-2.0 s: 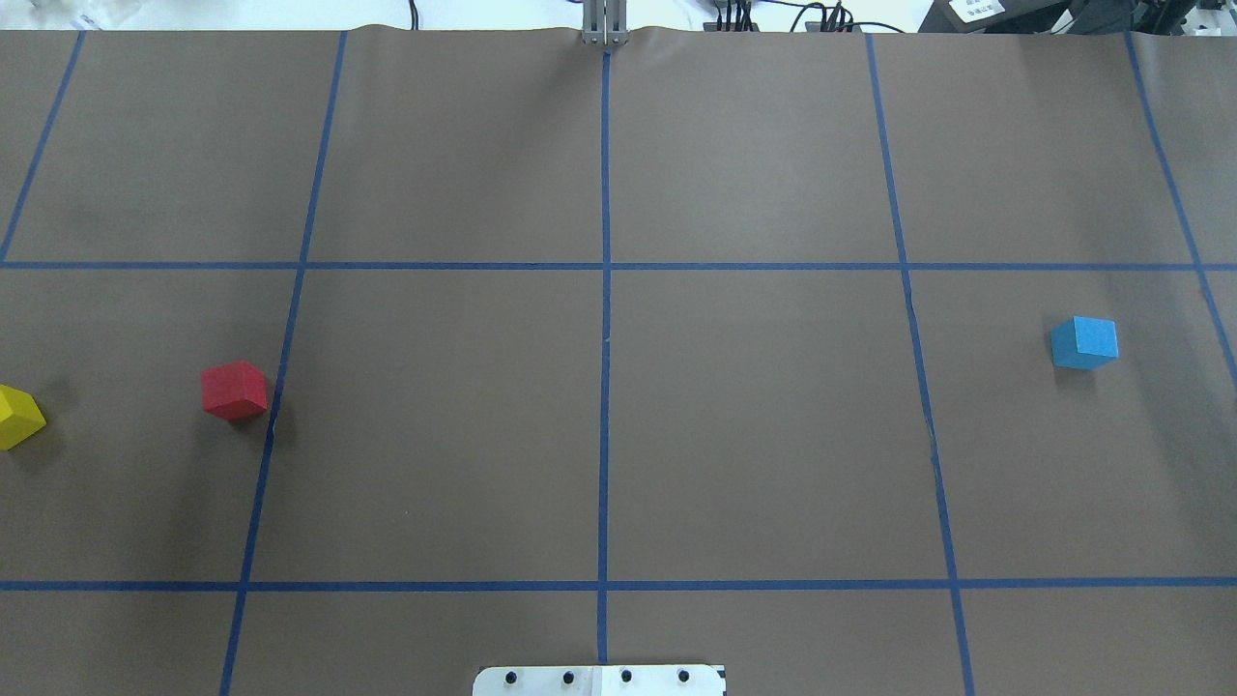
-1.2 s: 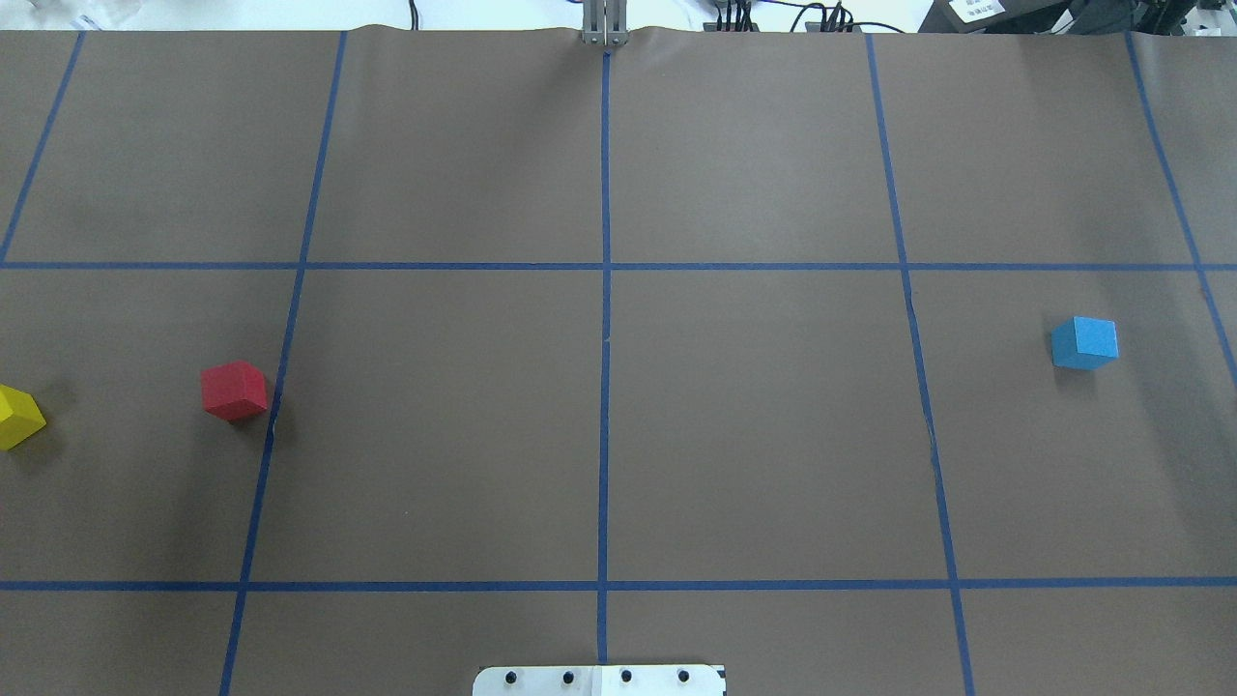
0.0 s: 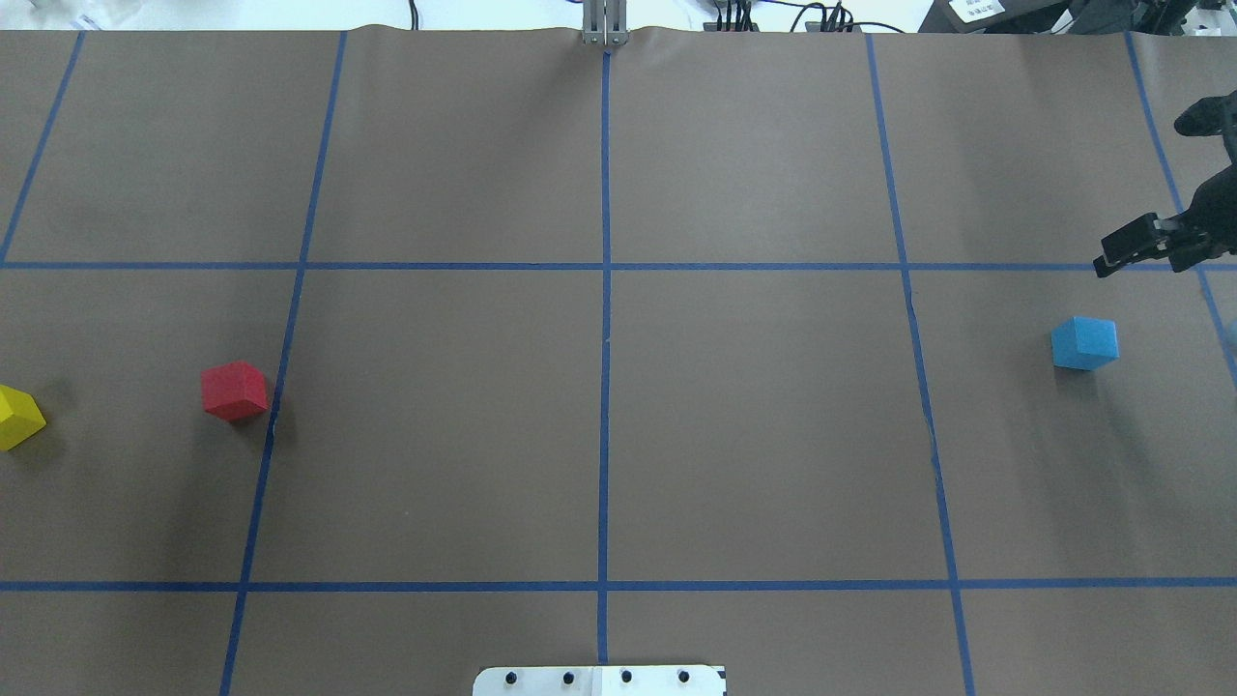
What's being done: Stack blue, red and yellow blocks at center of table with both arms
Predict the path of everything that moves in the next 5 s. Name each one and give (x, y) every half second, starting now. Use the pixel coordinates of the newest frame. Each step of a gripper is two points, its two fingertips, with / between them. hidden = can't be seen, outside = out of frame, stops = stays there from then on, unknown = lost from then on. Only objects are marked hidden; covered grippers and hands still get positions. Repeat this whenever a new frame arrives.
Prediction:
blue block: (1084, 342) (1084, 342) (1084, 342) (1084, 342) (1084, 342) (1079, 314) (995, 215) (869, 181) (673, 266) (608, 312) (613, 327)
robot's right gripper: (1119, 270)/(1192, 265) (1067, 314)/(1141, 310) (1085, 339)/(1158, 332) (1079, 347)/(1152, 340) (1076, 357)/(1145, 350) (1075, 349)/(1116, 343) (997, 231)/(1040, 228) (746, 206)/(790, 203) (598, 285)/(641, 283) (595, 337)/(636, 335) (594, 340)/(640, 340)

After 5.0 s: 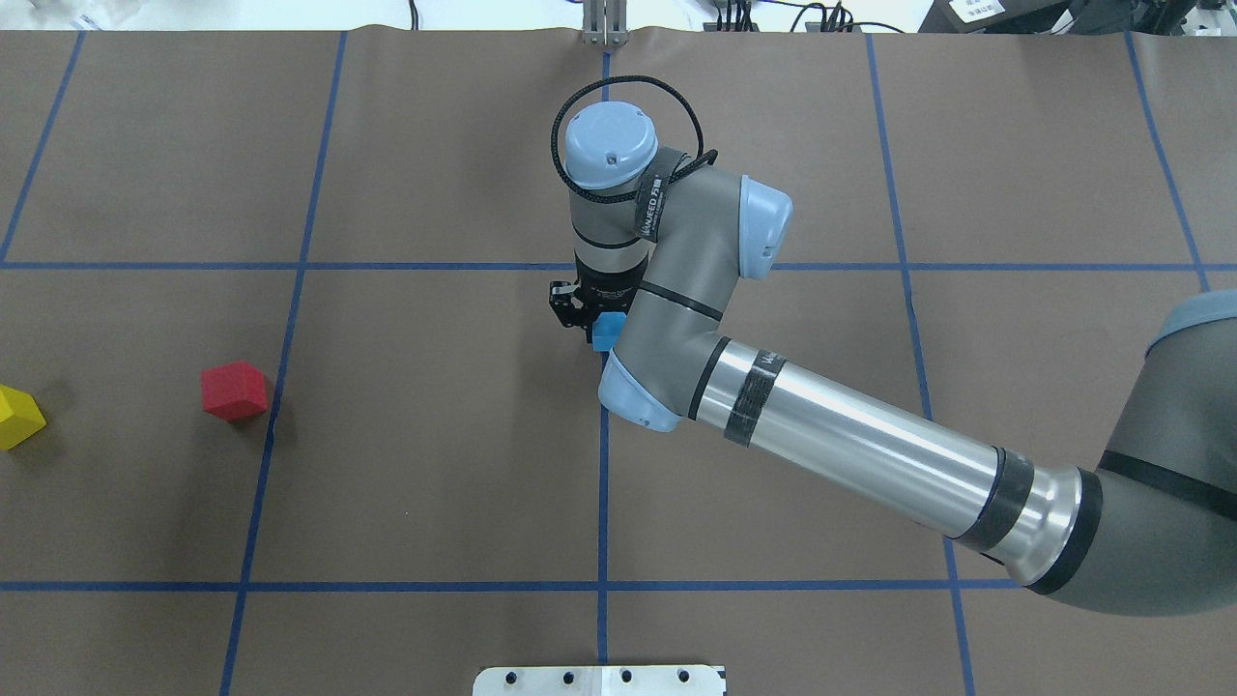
red block: (234, 391) (234, 391) (234, 391) (234, 391) (234, 391) (234, 391) (234, 391) (234, 391) (236, 391) (254, 381) (322, 320)
robot's left gripper: outside outside outside outside/(69, 258) (176, 356)/(252, 338) (195, 382)/(271, 365) (197, 388)/(272, 371) (202, 392)/(277, 375) (211, 392)/(274, 378) (225, 389)/(268, 380) (266, 321)/(316, 314)
robot's right gripper: (597, 341)/(640, 341) (573, 325)/(644, 328) (606, 231)/(681, 240) (758, 153)/(835, 154) (888, 152)/(960, 140) (904, 159)/(974, 146) stops

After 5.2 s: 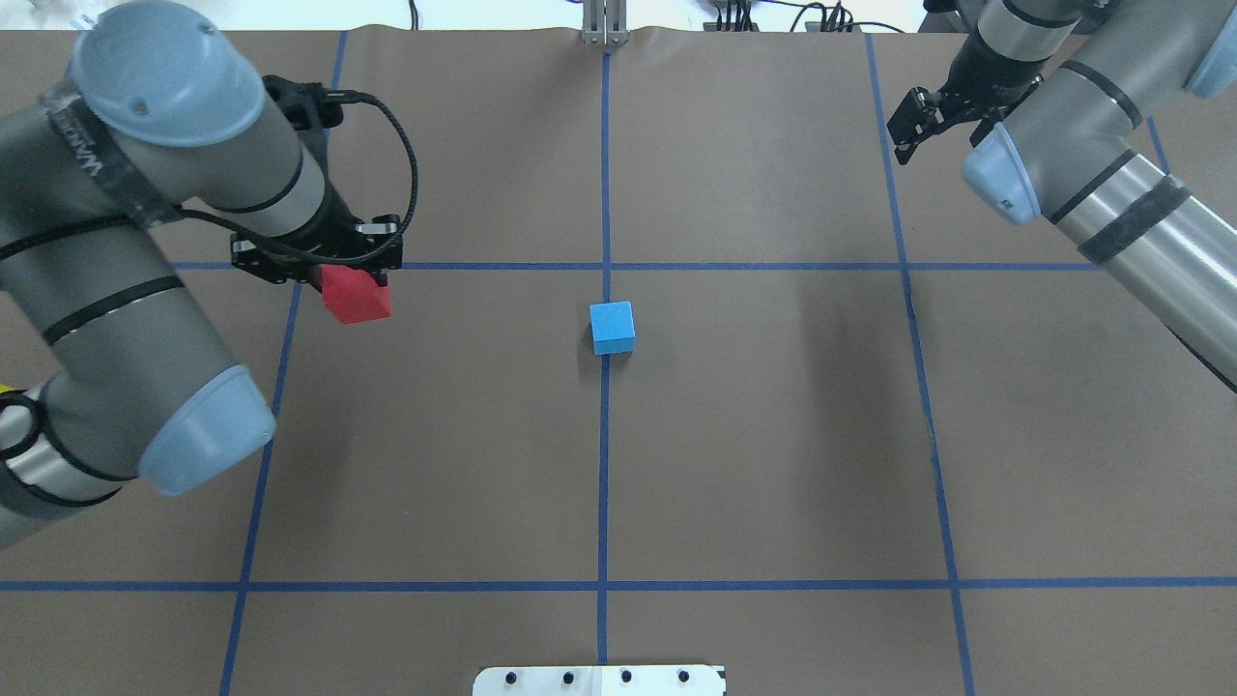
red block: (354, 292) (478, 242) (559, 225) (591, 246) (601, 270) (602, 287) (605, 295) (608, 299) (610, 302) (613, 307) (613, 313)
robot's left gripper: (333, 286)/(384, 280) (477, 232)/(522, 230) (543, 220)/(588, 218) (578, 247)/(621, 242) (585, 273)/(627, 269) (583, 288)/(625, 285) (586, 295)/(628, 291) (588, 298)/(630, 295) (592, 302)/(634, 298) (594, 306)/(637, 303) (582, 302)/(652, 296)
robot's right gripper: (910, 161)/(980, 149) (918, 159)/(989, 147) (918, 159)/(989, 147) (919, 160)/(990, 149) (919, 162)/(990, 151) (920, 162)/(991, 151) (923, 158)/(994, 148) (926, 155)/(997, 145) (928, 153)/(999, 143) stops

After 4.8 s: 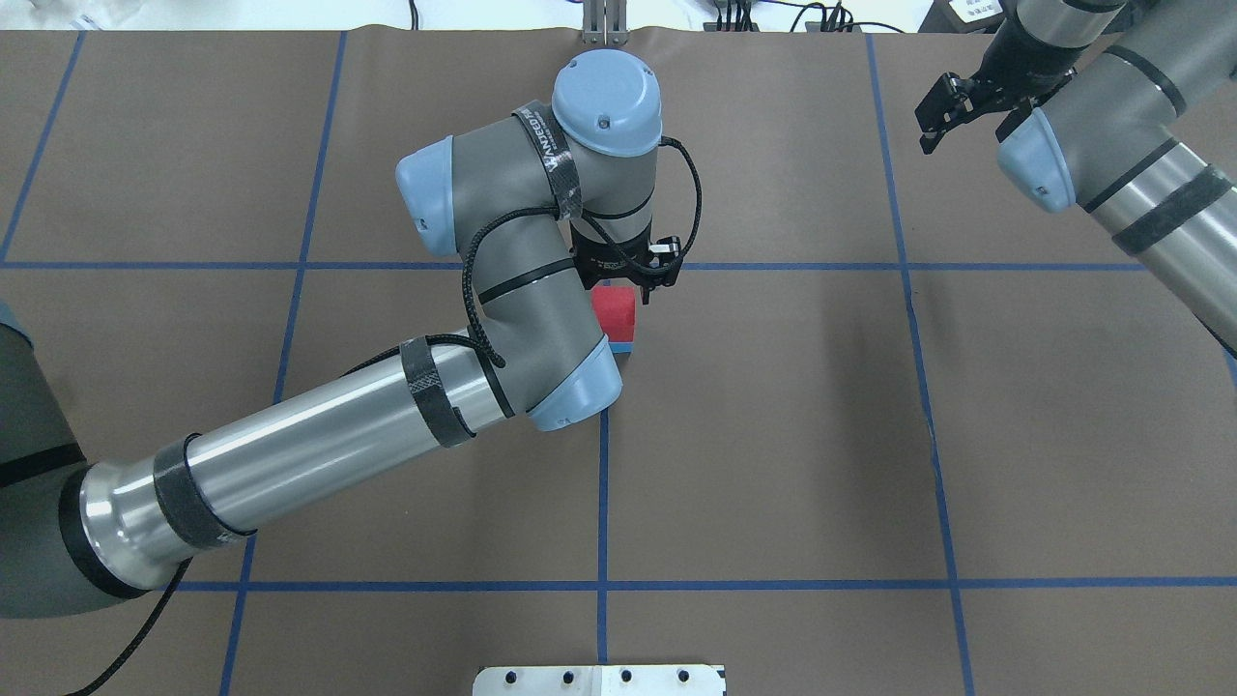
yellow block: hidden hidden hidden (12, 416) (12, 416) (12, 416) (11, 416) (10, 414) (9, 413) (12, 407) (50, 371)
robot's left gripper: (590, 305)/(644, 301) (575, 290)/(651, 283) (390, 282)/(477, 277) (50, 338)/(130, 369) outside outside outside/(20, 427) outside/(22, 427) outside/(28, 422) outside/(27, 417) (42, 360)/(79, 375)

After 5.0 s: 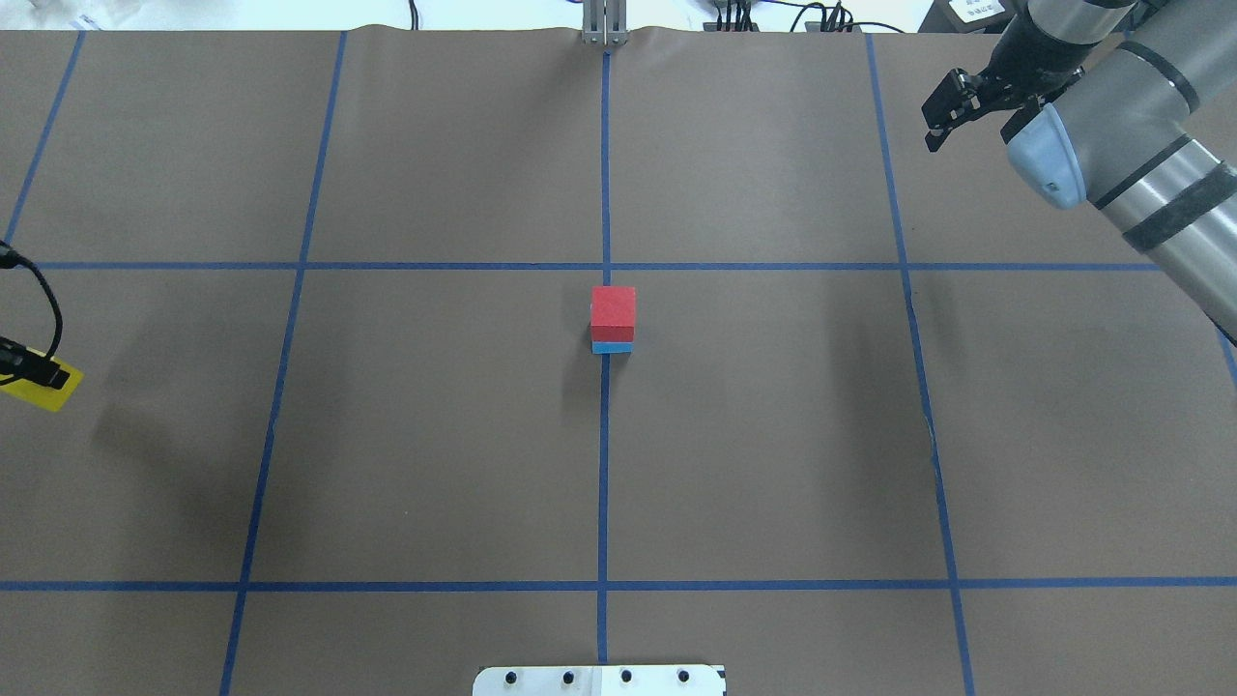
yellow block: (41, 381) (186, 268) (422, 208) (550, 187) (595, 208) (598, 230) (597, 240) (598, 245) (599, 250) stops
robot's left gripper: (36, 368)/(71, 383) (171, 256)/(219, 264) (410, 207)/(460, 206) (534, 177)/(583, 172) (578, 214)/(625, 208) (573, 234)/(619, 230) (575, 238)/(620, 237) (576, 249)/(621, 248) stops

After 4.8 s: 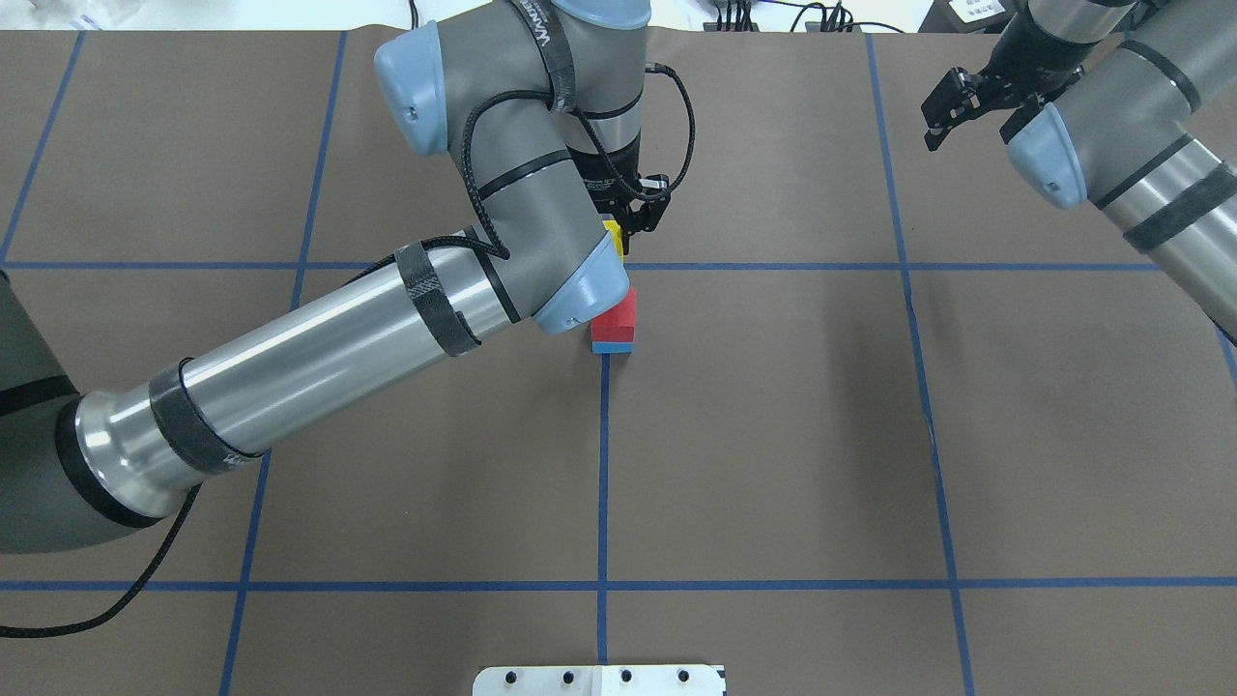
yellow block: (599, 253) (603, 266) (606, 279) (605, 292) (609, 292) stops
robot's left gripper: (580, 252)/(625, 251) (584, 256)/(629, 255) (584, 287)/(629, 287) (586, 291)/(632, 292) (592, 290)/(637, 290) stops

